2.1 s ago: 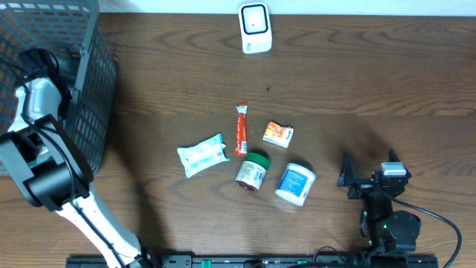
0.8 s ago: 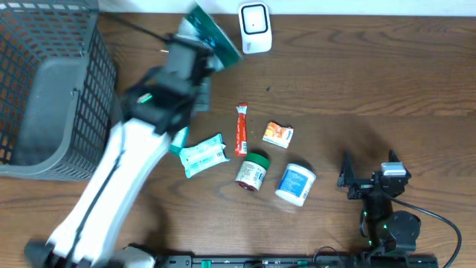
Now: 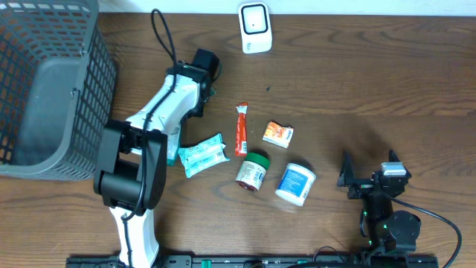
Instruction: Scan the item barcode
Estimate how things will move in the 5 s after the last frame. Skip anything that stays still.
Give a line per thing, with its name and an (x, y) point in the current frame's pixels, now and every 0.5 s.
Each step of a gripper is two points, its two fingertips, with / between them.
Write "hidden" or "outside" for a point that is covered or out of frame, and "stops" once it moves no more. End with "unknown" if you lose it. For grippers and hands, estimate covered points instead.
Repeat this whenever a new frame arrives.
green and white flat package: (177, 117) (181, 123) (189, 124) stops
pale teal wipes pack: (203, 156) (207, 155) (220, 159) stops
robot's left gripper: (173, 110)/(174, 111) (181, 122)/(182, 122) (194, 123)/(198, 123) (182, 101)/(210, 97) (130, 95)/(164, 86) (82, 102)/(114, 85) stops
robot's right gripper: (346, 152)/(386, 151) (346, 152)/(386, 151) (346, 152)/(386, 151) (346, 152)/(386, 151) (346, 152)/(386, 151) (346, 152)/(386, 151) (346, 152)/(386, 151) (346, 152)/(386, 151) (346, 152)/(386, 151) (346, 152)/(385, 151) (353, 142)/(394, 139)

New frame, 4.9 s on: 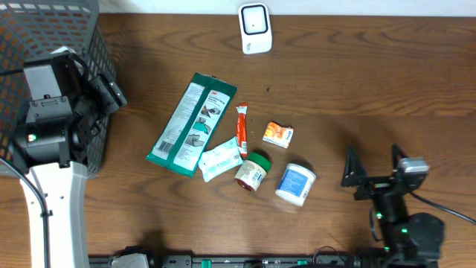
robot's right gripper: (350, 147)/(390, 144) (343, 130)/(382, 129) (341, 130)/(358, 132) (313, 144)/(341, 144) (289, 172)/(319, 177) (318, 142)/(356, 150) (313, 144)/(350, 151) (304, 171)/(338, 178) (304, 163)/(340, 168) (304, 149)/(341, 155) (282, 160)/(317, 162)

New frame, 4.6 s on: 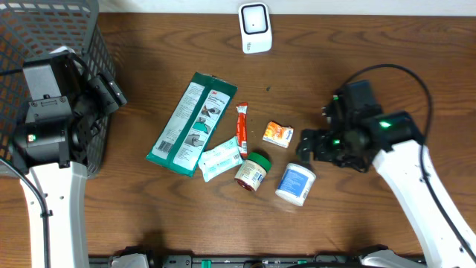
robot's right gripper: (299, 151)/(335, 157) (281, 155)/(316, 157) (293, 113)/(328, 115) (290, 126)/(323, 125) (289, 123)/(322, 122) (282, 126)/(315, 123) (281, 125)/(314, 122) (280, 124)/(306, 119) (272, 125)/(279, 121) (279, 132)/(289, 125) (295, 131)/(329, 129)

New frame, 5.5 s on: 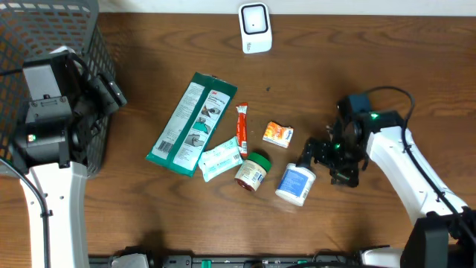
white tub with blue label: (295, 185) (295, 185) (288, 182) (280, 178) (282, 179) (284, 180) (283, 181) (291, 171) (305, 156) (340, 121) (374, 87)
robot's right gripper: (298, 165)/(329, 181) (289, 166)/(317, 186) (279, 163)/(305, 181) (272, 156)/(300, 170) (271, 159)/(300, 173) (273, 162)/(302, 177) (275, 165)/(298, 177) (276, 164)/(298, 173) (297, 156)/(322, 161) (310, 148)/(347, 150) (377, 34)/(405, 46)

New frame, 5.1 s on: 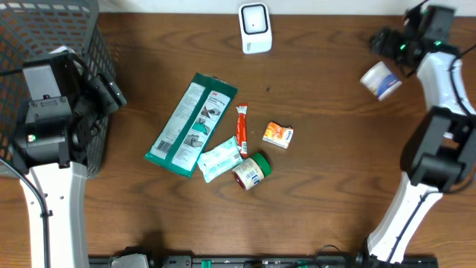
white tub with blue label: (381, 80) (377, 114) (373, 147) (356, 171) (333, 178) (327, 178) (324, 178) (322, 178) (324, 179) (330, 180) (334, 182)
robot's right gripper: (370, 41)/(394, 51) (368, 57)/(394, 69) (358, 128)/(388, 144) (337, 143)/(361, 165) (296, 140)/(318, 160) (309, 112)/(341, 125) (313, 153)/(348, 169) (298, 162)/(334, 173) (302, 162)/(339, 171) (307, 174)/(344, 182) (313, 176)/(349, 184)

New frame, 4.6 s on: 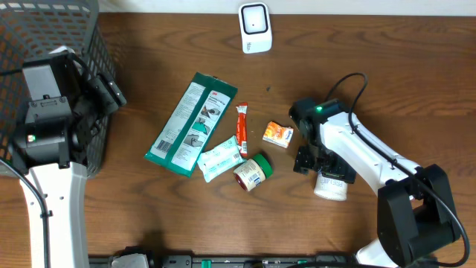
white tub with blue label: (332, 181) (335, 182) (338, 182) (340, 182) (340, 177) (325, 158) (319, 151) (320, 151) (323, 131) (318, 71) (279, 17)
robot's right gripper: (309, 174)/(346, 182) (312, 175)/(348, 183) (322, 174)/(350, 179) (329, 172)/(351, 177) (330, 170)/(352, 174) (310, 140)/(331, 143) (304, 155)/(332, 157) (303, 146)/(334, 149) (311, 150)/(331, 153) (310, 67)/(333, 71) (273, 0)/(292, 8)

